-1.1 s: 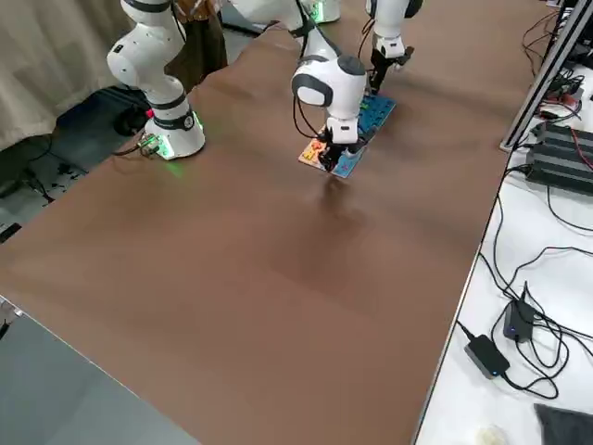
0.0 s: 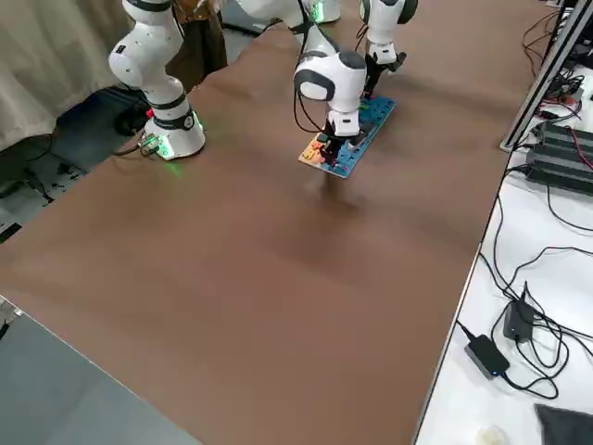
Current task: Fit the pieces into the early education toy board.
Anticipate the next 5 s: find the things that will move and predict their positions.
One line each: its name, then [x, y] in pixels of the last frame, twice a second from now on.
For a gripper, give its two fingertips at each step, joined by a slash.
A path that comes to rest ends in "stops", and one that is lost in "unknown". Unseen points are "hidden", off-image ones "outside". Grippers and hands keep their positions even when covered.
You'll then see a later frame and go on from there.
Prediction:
left gripper: [324, 160]/[331, 165] [325, 160]/[331, 165] [325, 160]/[332, 165] [326, 161]/[332, 166] [326, 162]/[332, 168] [327, 162]/[333, 168] [327, 161]/[333, 168] [326, 162]/[332, 168] [326, 158]/[333, 162] [327, 136]/[341, 131] [329, 114]/[350, 101]
right gripper: [364, 95]/[368, 98] [365, 94]/[368, 98] [365, 94]/[369, 97] [365, 94]/[369, 98] [365, 94]/[369, 98] [365, 95]/[369, 98] [366, 95]/[370, 98] [367, 95]/[370, 99] [370, 92]/[374, 96] [387, 74]/[391, 77] [405, 55]/[407, 59]

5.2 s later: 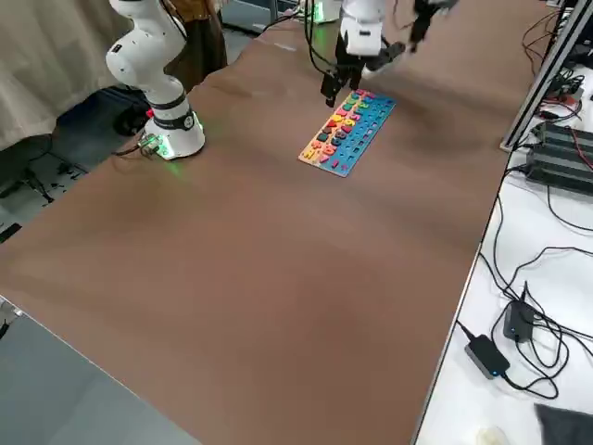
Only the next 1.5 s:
left gripper: [330, 106]/[354, 89] [323, 85]/[347, 66] [317, 64]/[341, 44] [322, 73]/[347, 52]

